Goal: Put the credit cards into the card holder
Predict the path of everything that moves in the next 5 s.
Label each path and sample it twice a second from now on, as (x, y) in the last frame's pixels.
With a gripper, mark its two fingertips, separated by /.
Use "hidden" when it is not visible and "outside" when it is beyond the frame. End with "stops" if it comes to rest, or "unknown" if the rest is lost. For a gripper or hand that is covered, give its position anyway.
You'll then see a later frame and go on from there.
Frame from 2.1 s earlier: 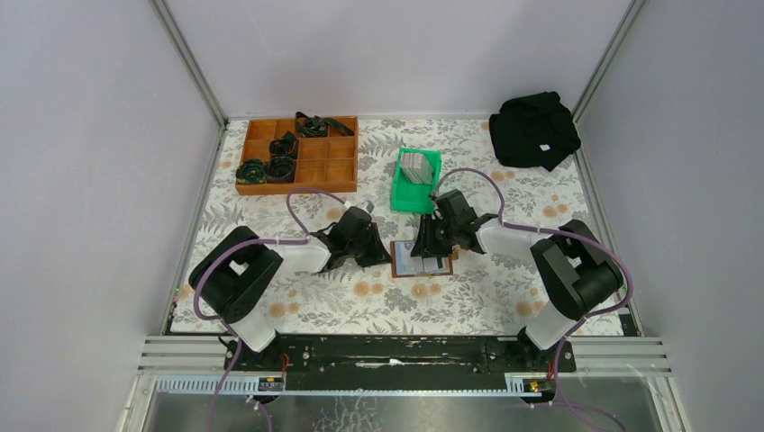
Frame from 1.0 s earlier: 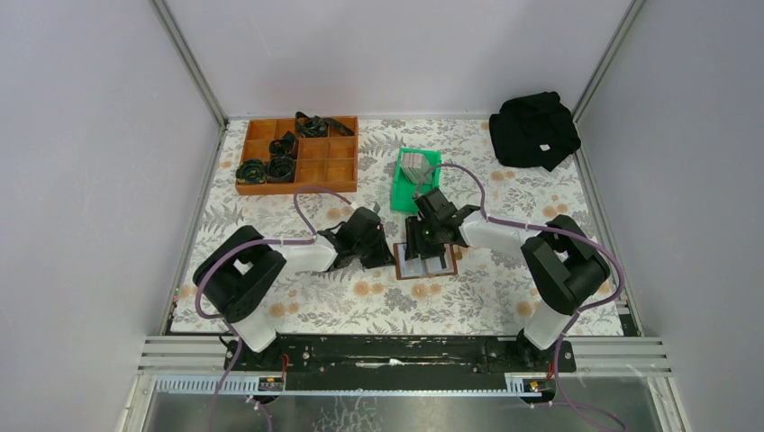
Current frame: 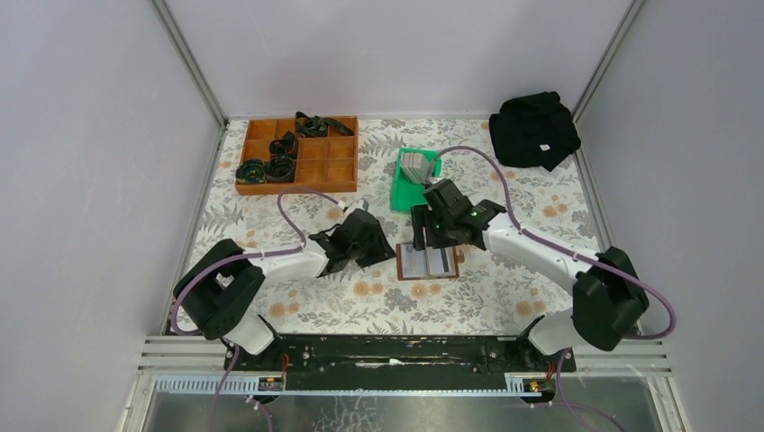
robot's left gripper: (384, 257)/(395, 253) (383, 267)/(398, 262) (387, 267)/(402, 262) (392, 266)/(406, 261) (395, 265)/(408, 260) (395, 265)/(408, 261) (396, 265)/(409, 261) (399, 266)/(411, 261) (398, 266)/(415, 259) stops
robot's right gripper: (415, 245)/(437, 241) (437, 270)/(465, 270) (439, 263)/(464, 269) (432, 257)/(453, 264) (443, 258)/(466, 266) (454, 257)/(477, 263) (464, 258)/(476, 260) (469, 252)/(471, 252) stops

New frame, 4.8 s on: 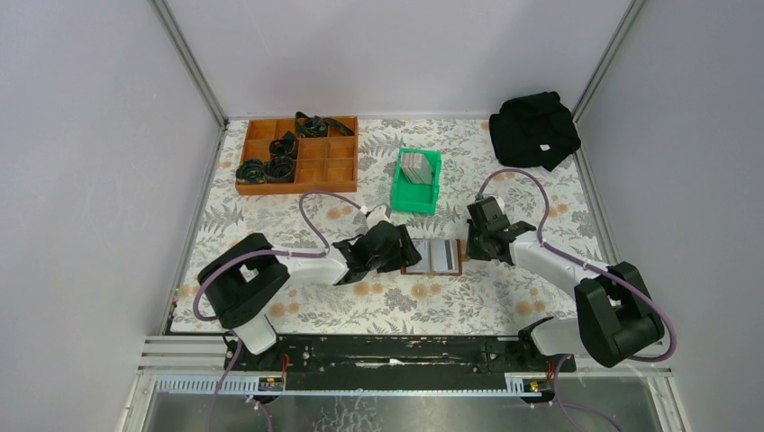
brown leather card holder: (431, 257) (435, 257) (439, 256) stops
robot's left gripper: (399, 261)/(418, 256) (401, 265)/(419, 262) (410, 268)/(428, 265) (418, 252)/(435, 250) (432, 247)/(449, 244) (440, 251)/(456, 249) (440, 258)/(455, 254) (434, 263)/(448, 258) (438, 257)/(449, 255) (439, 265)/(442, 265) (439, 266)/(440, 266)

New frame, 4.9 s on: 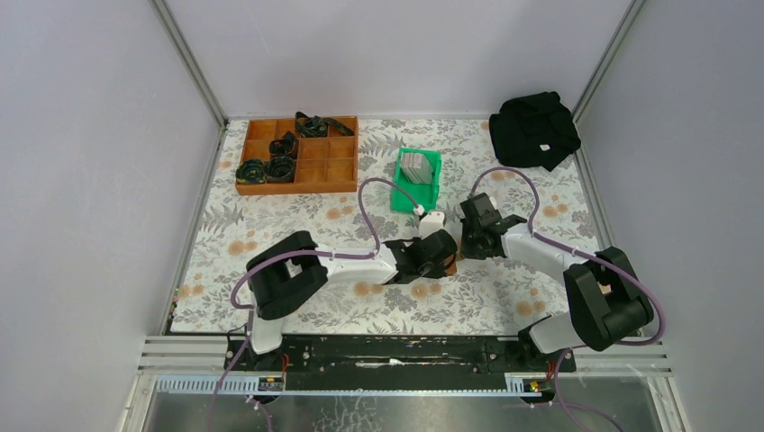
robot's right gripper: (464, 255)/(466, 255) (464, 252)/(467, 252) (466, 251)/(466, 251) (463, 250)/(463, 250) (452, 249)/(452, 249) (446, 250)/(446, 250) stops

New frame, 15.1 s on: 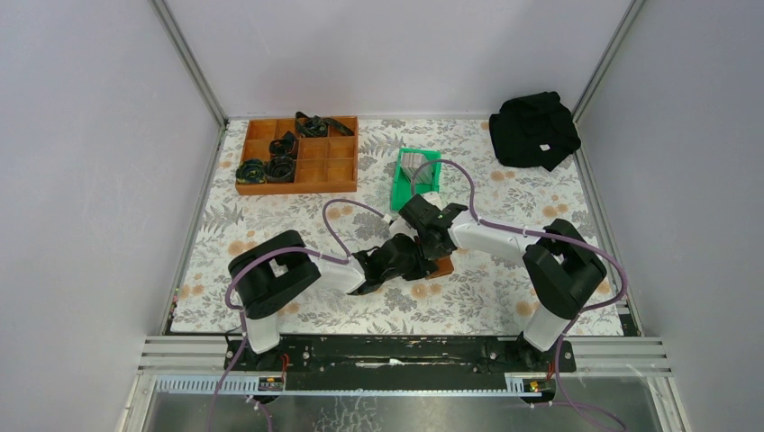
brown leather card holder: (436, 258) (436, 258) (435, 257) (432, 255) (431, 255) (428, 257) (424, 256) stops
robot's left gripper: (434, 266)/(434, 266) (434, 266)/(434, 266) (433, 265)/(433, 265) (431, 263)/(431, 263) (431, 263)/(431, 263) (429, 263)/(429, 263) (428, 263)/(428, 263) (417, 262)/(422, 261) (395, 267)/(402, 265) (399, 261)/(403, 259) (404, 259)/(408, 258)
robot's right gripper: (436, 254)/(438, 254) (438, 254)/(438, 254) (438, 252)/(438, 252) (436, 249)/(436, 249) (435, 248)/(435, 248) (431, 247)/(431, 247) (427, 245)/(427, 245) stops

